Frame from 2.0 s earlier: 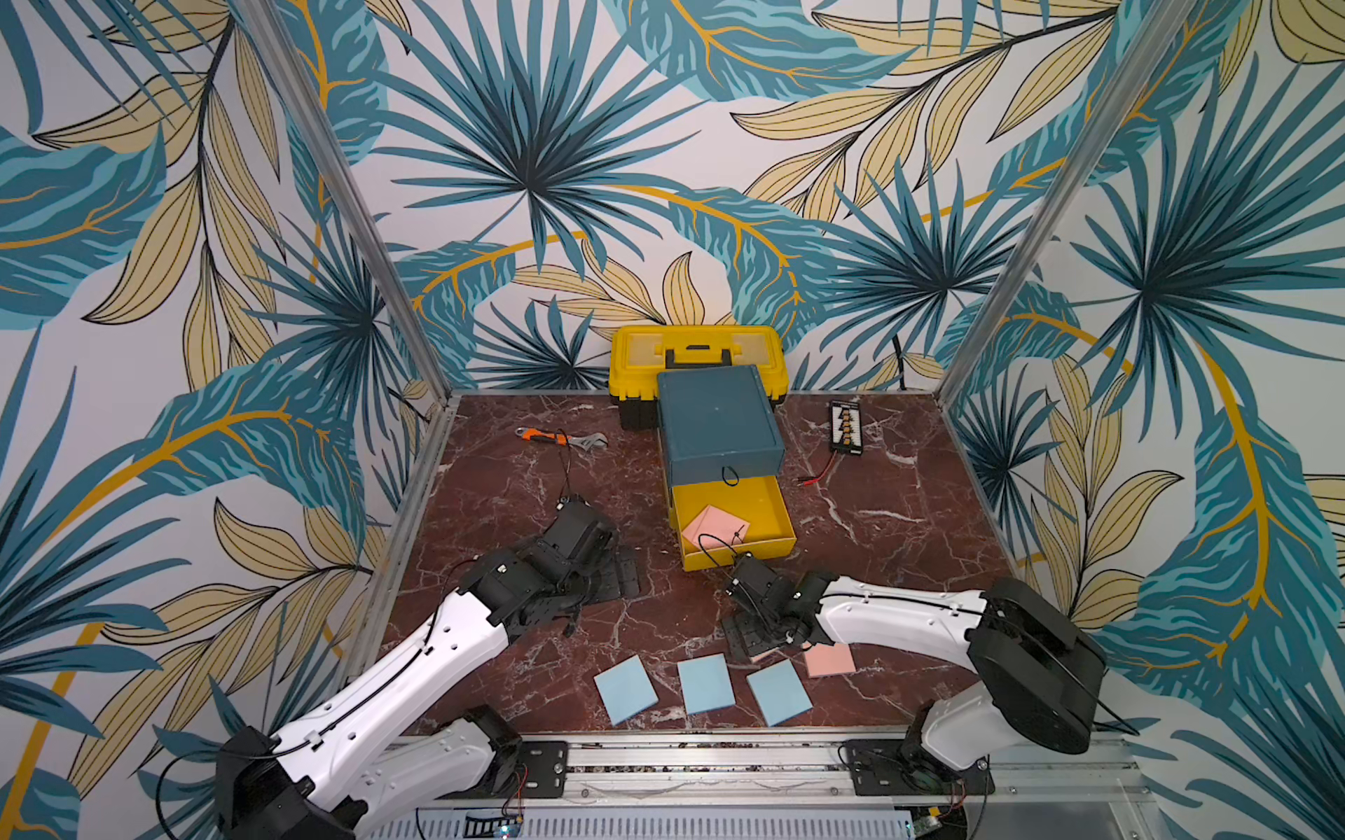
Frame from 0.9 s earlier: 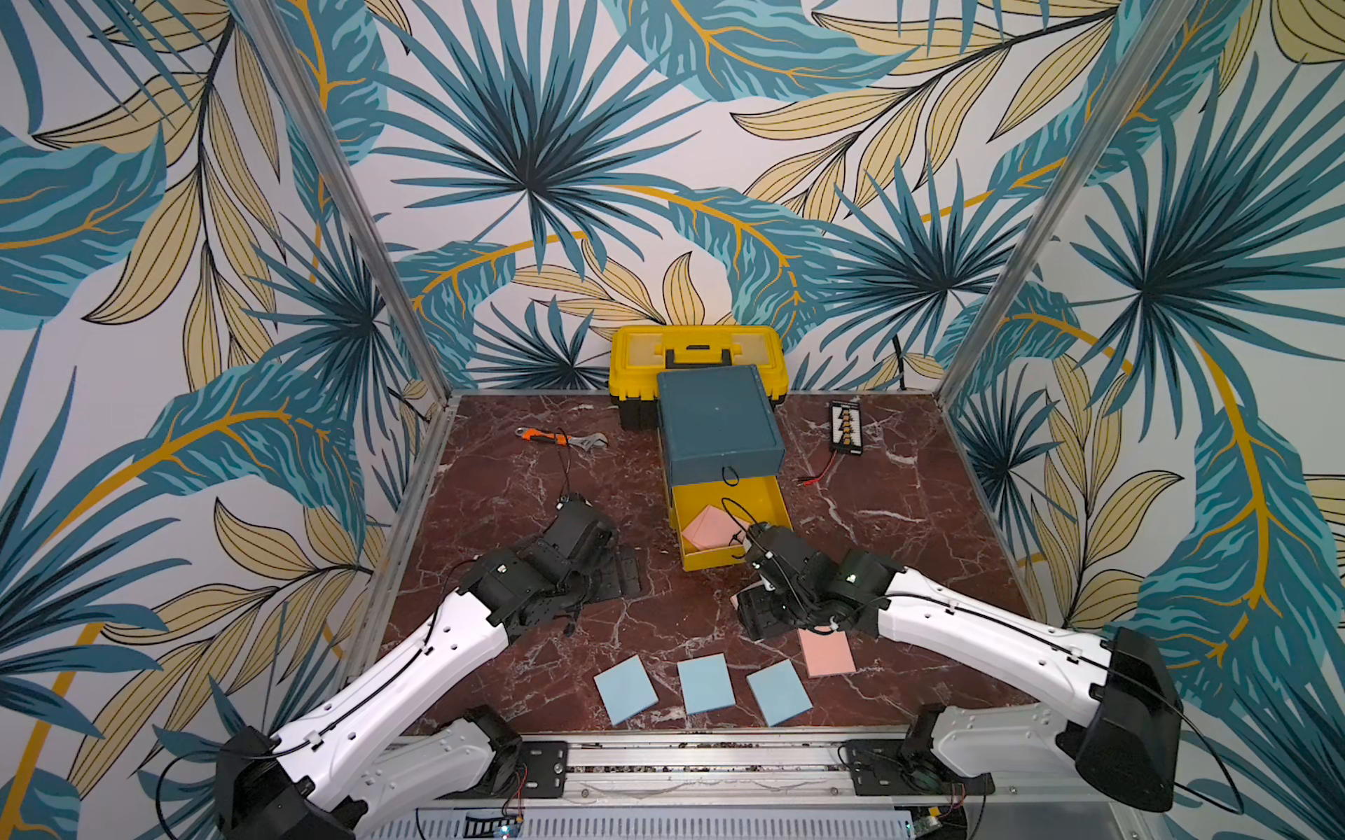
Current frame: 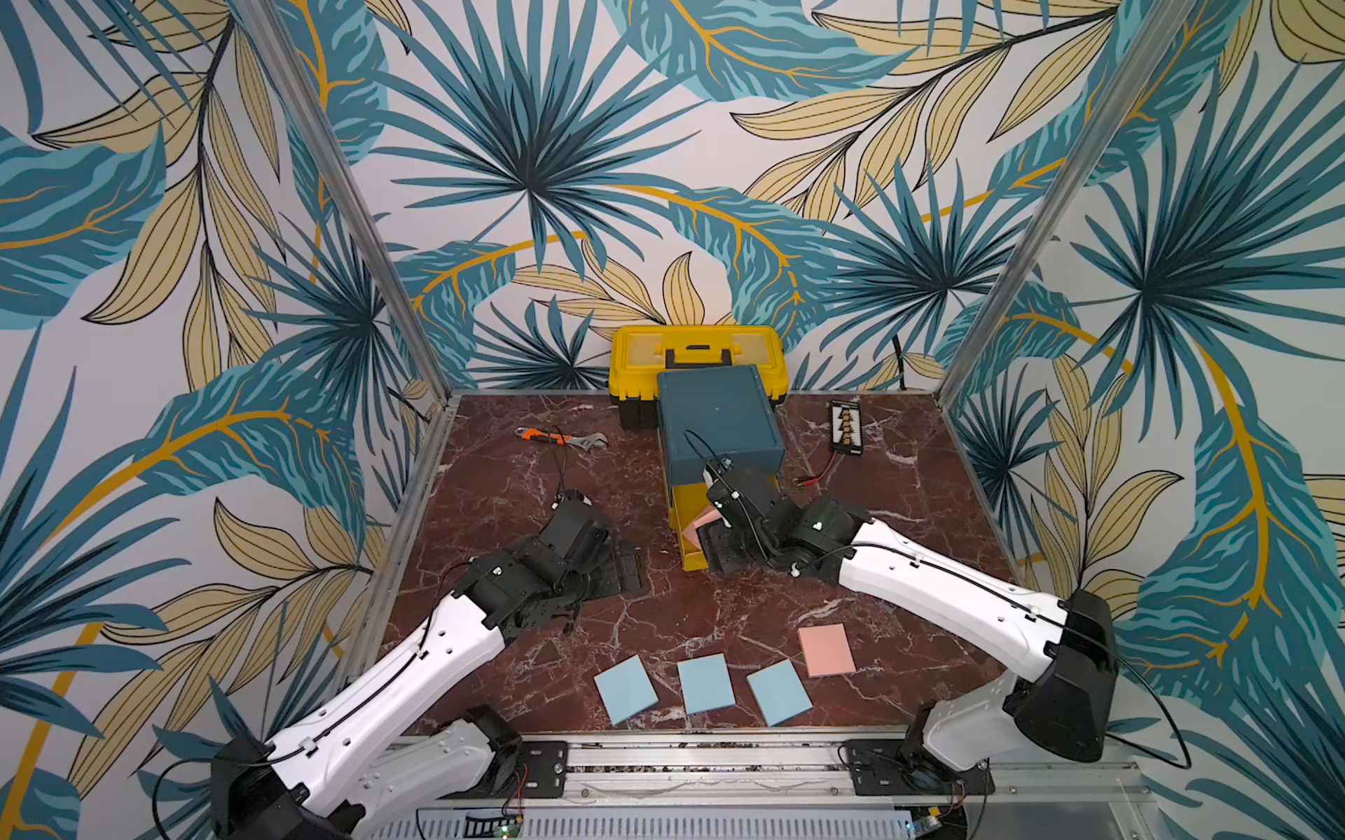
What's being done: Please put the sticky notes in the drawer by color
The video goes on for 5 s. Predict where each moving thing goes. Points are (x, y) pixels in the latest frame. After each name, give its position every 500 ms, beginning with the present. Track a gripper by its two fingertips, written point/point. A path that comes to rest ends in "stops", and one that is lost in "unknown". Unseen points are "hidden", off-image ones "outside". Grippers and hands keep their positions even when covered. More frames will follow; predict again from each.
robot's right gripper: (702, 540)/(740, 522) (699, 524)/(737, 508) (689, 527)/(734, 509) (697, 502)/(747, 483) (786, 548)/(843, 532) (806, 621)/(865, 616) (799, 639)/(857, 640) (800, 646)/(857, 647) (800, 647)/(853, 651) (788, 646)/(843, 652) (790, 646)/(836, 651)

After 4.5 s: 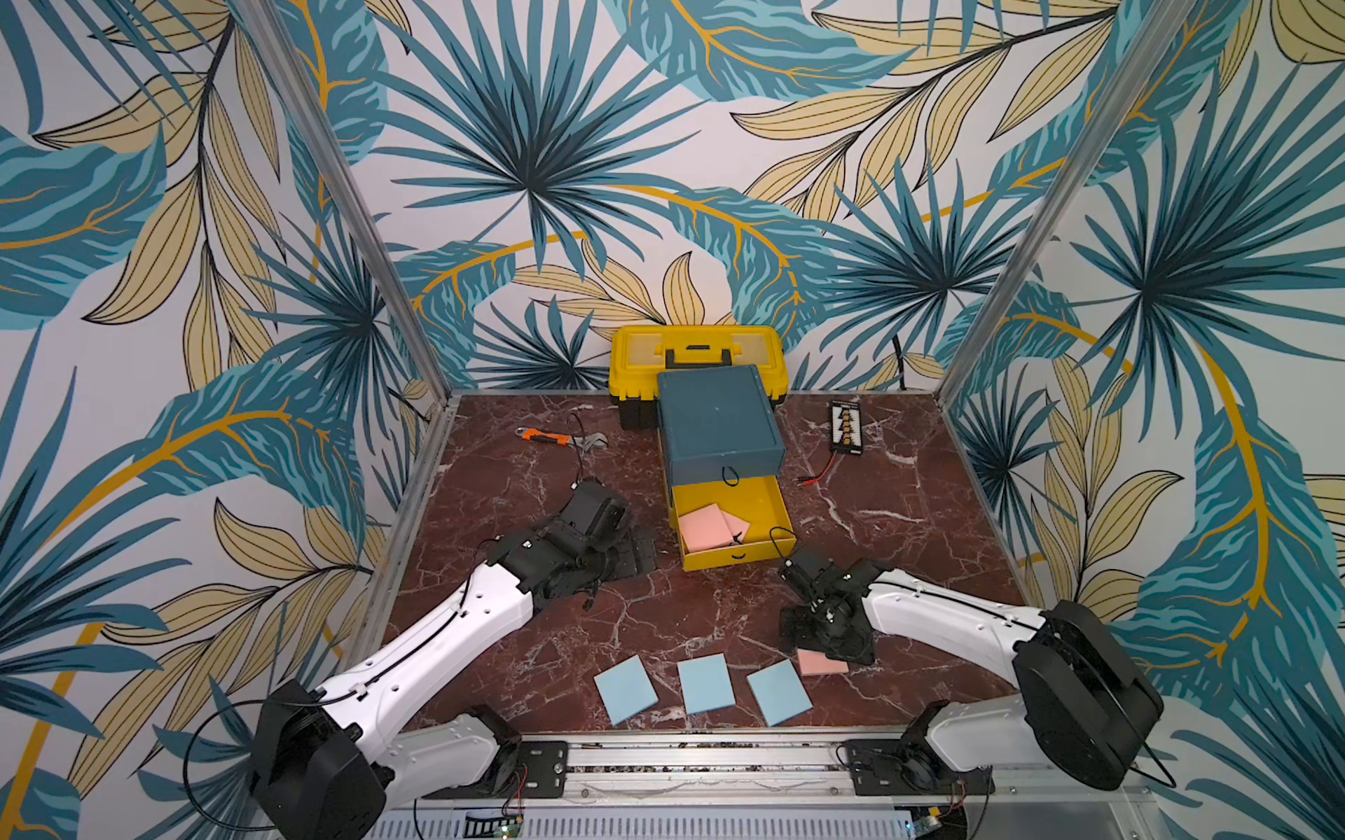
pink sticky note pad: (704, 527) (704, 527) (704, 527) (704, 527) (704, 527) (704, 527) (704, 527) (704, 525) (701, 513) (699, 500) (696, 489)
pink sticky note pad: (822, 649) (817, 629) (812, 609) (797, 579) (768, 534) (754, 519) (752, 519) (751, 517) (747, 506) (742, 496) (738, 485)
yellow drawer: (731, 521) (731, 521) (731, 521) (731, 521) (731, 521) (731, 521) (731, 521) (731, 519) (727, 508) (724, 498) (720, 482)
robot's right gripper: (788, 646)/(843, 652) (790, 646)/(836, 651) (799, 643)/(840, 646) (773, 548)/(814, 549) (734, 509)/(773, 505) (723, 513)/(767, 508) (730, 496)/(776, 488) (792, 551)/(793, 551) (765, 552)/(766, 552) (736, 536)/(736, 536) (710, 511)/(710, 511)

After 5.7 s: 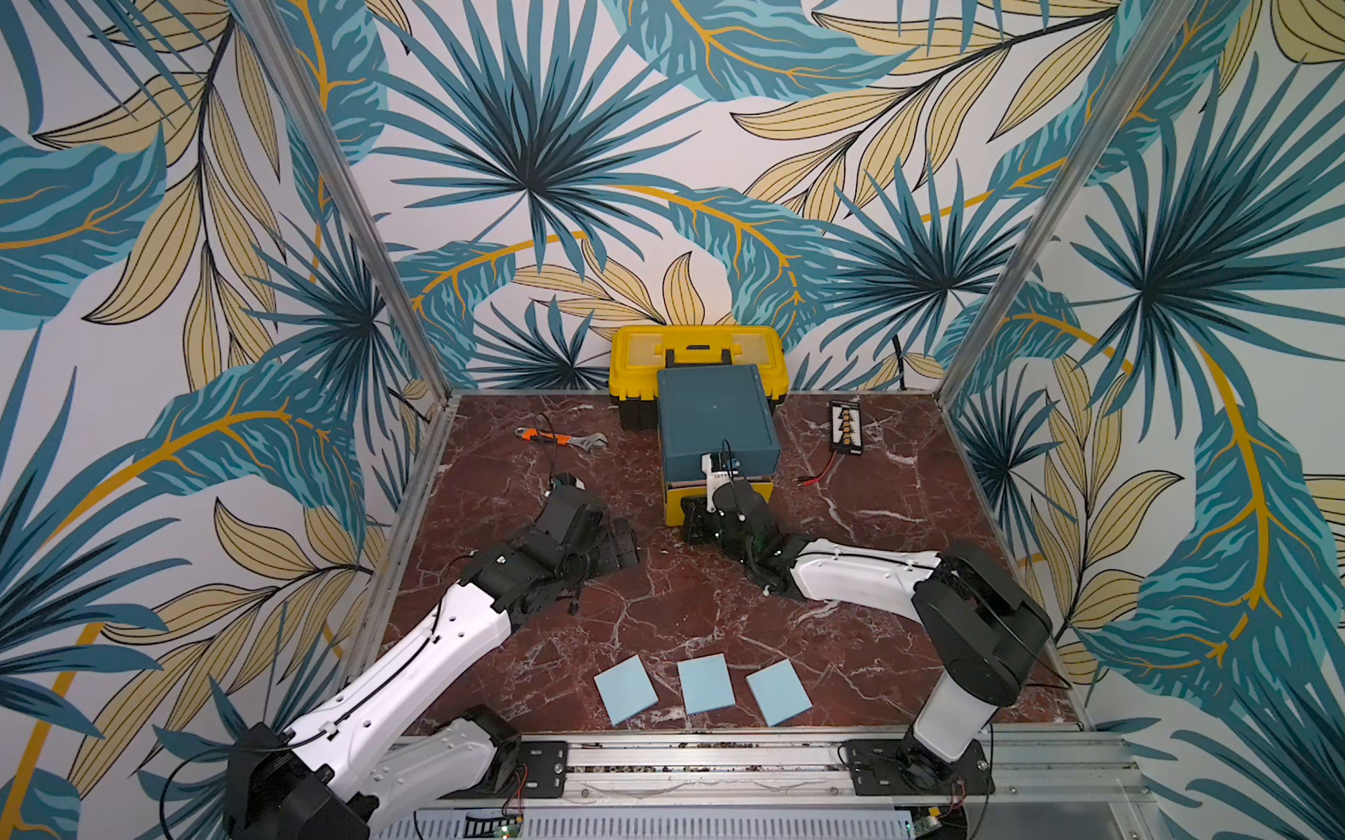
robot's right gripper: (683, 500)/(684, 500) (673, 495)/(673, 495) (704, 500)/(705, 499) (704, 502)/(705, 501) (706, 499)/(707, 498) (706, 496)/(707, 496) (722, 510)/(726, 511) (713, 551)/(734, 560) (710, 555)/(726, 567) (708, 547)/(719, 558) (709, 527)/(718, 539)

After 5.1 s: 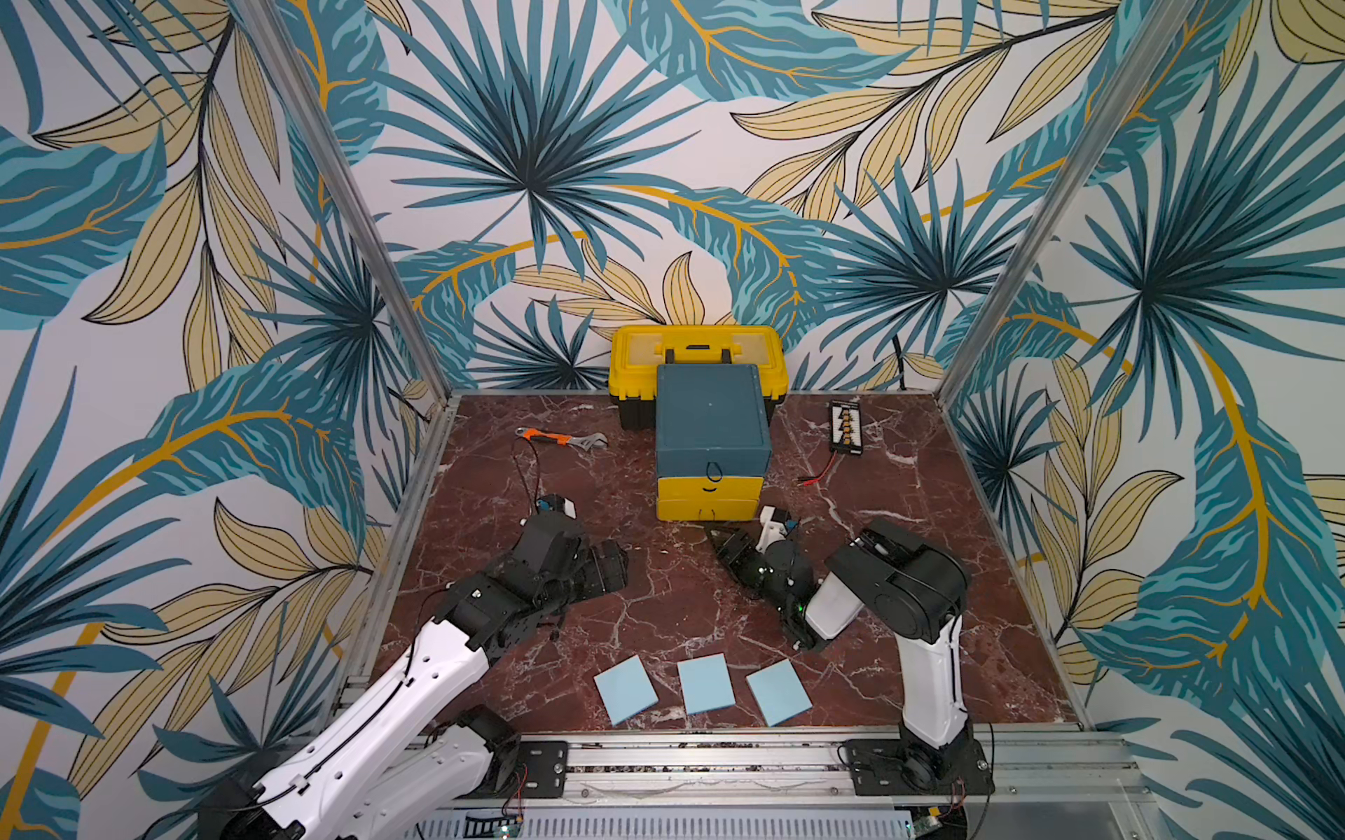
yellow drawer: (708, 479) (708, 479) (708, 479) (708, 479) (708, 479) (708, 483) (708, 499) (708, 514) (708, 526) stops
robot's right gripper: (708, 526)/(717, 538) (707, 516)/(714, 528) (704, 512)/(709, 521) (704, 512)/(707, 518) (705, 514)/(706, 515) (706, 521)/(706, 522) (706, 537)/(707, 538) (708, 554)/(709, 555) (711, 572)/(711, 573) (706, 578)/(707, 579) (706, 584)/(713, 595)

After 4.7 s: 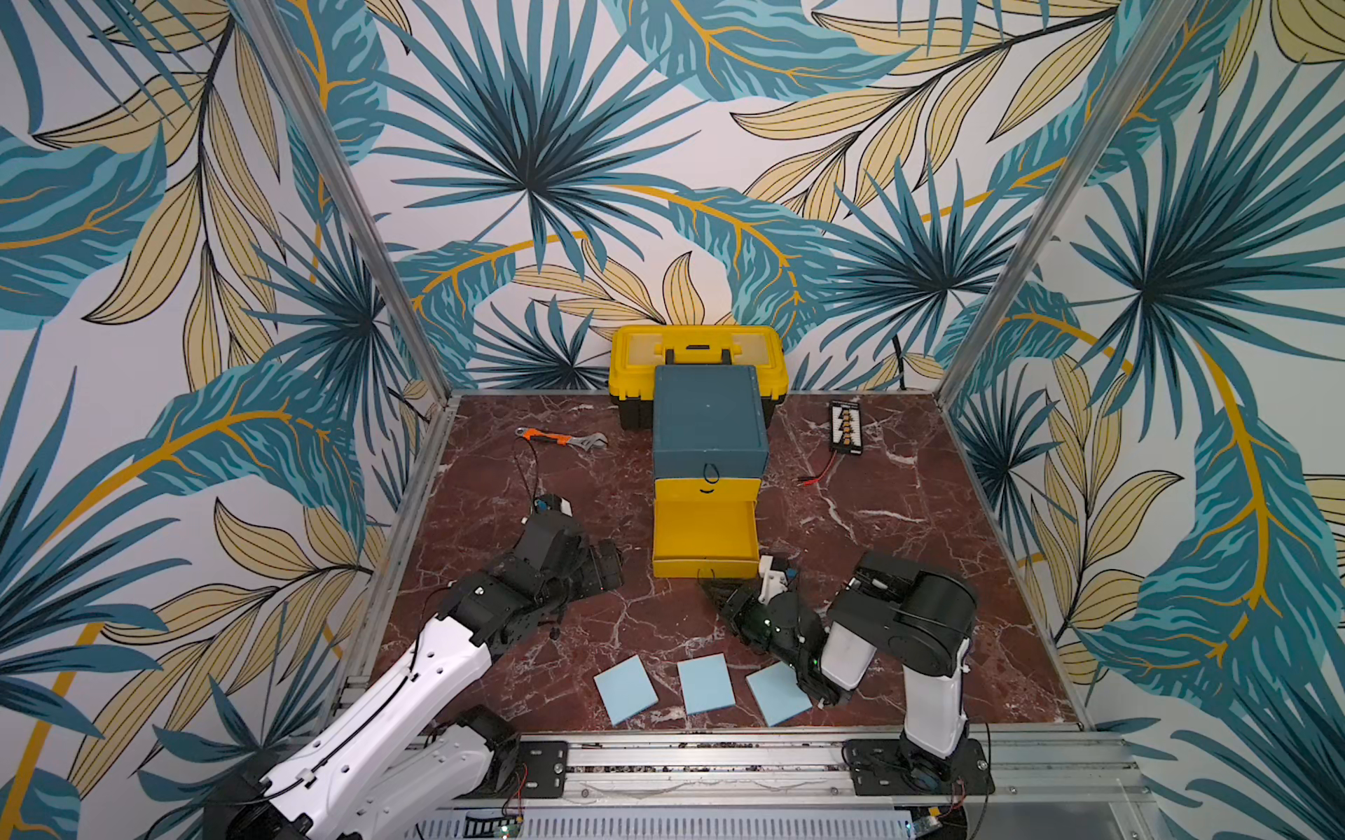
robot's right gripper: (706, 584)/(710, 590) (705, 572)/(714, 582) (758, 583)/(786, 586) (769, 663)/(810, 651) (758, 690)/(808, 667) (756, 703)/(805, 678) (754, 703)/(800, 681) (750, 701)/(789, 682) (729, 657)/(770, 636) (706, 575)/(748, 557) (673, 545)/(713, 530)

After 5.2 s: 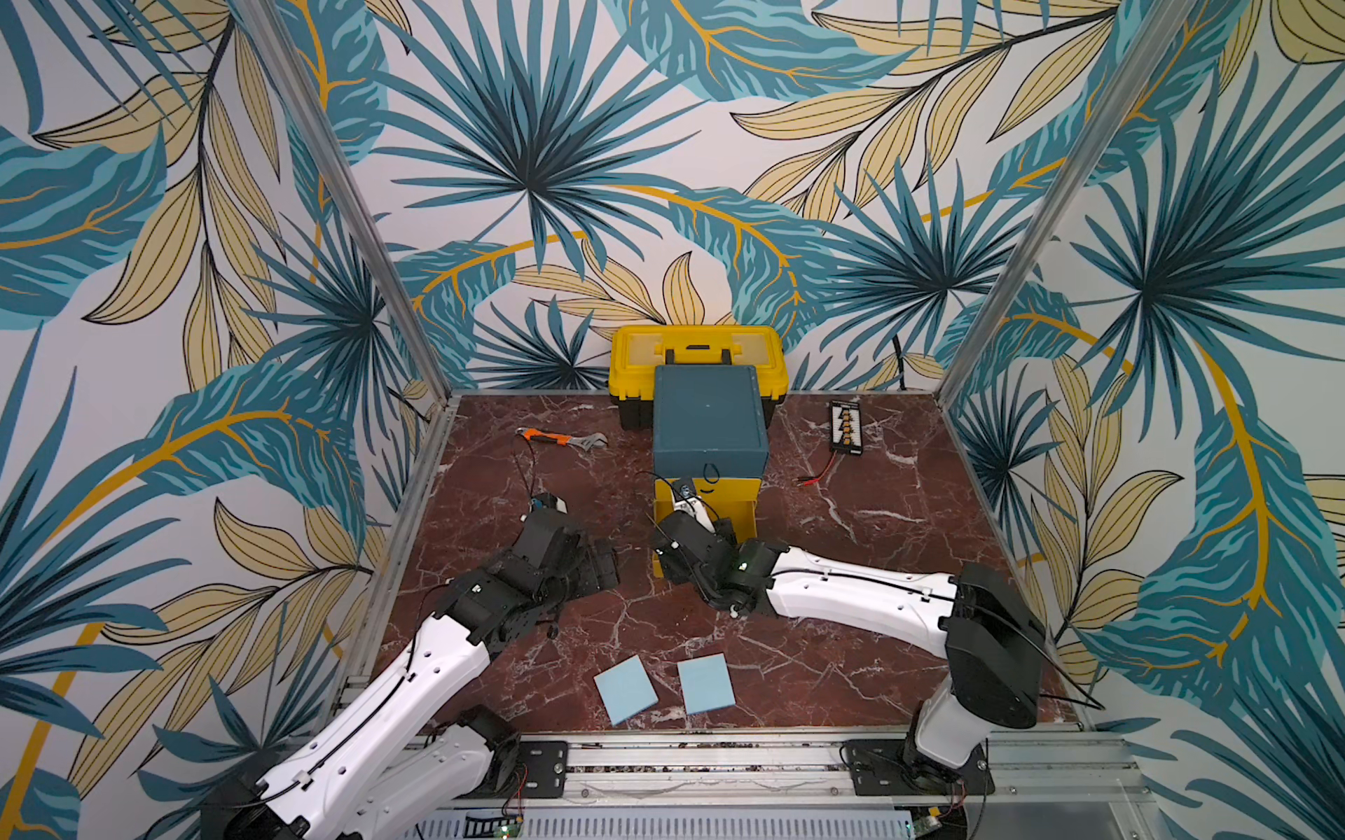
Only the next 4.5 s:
robot's right gripper: (668, 540)/(708, 526) (669, 529)/(708, 517) (671, 528)/(709, 518) (667, 524)/(713, 514) (669, 514)/(719, 503) (714, 560)/(765, 546) (717, 645)/(771, 626) (680, 694)/(734, 672) stops

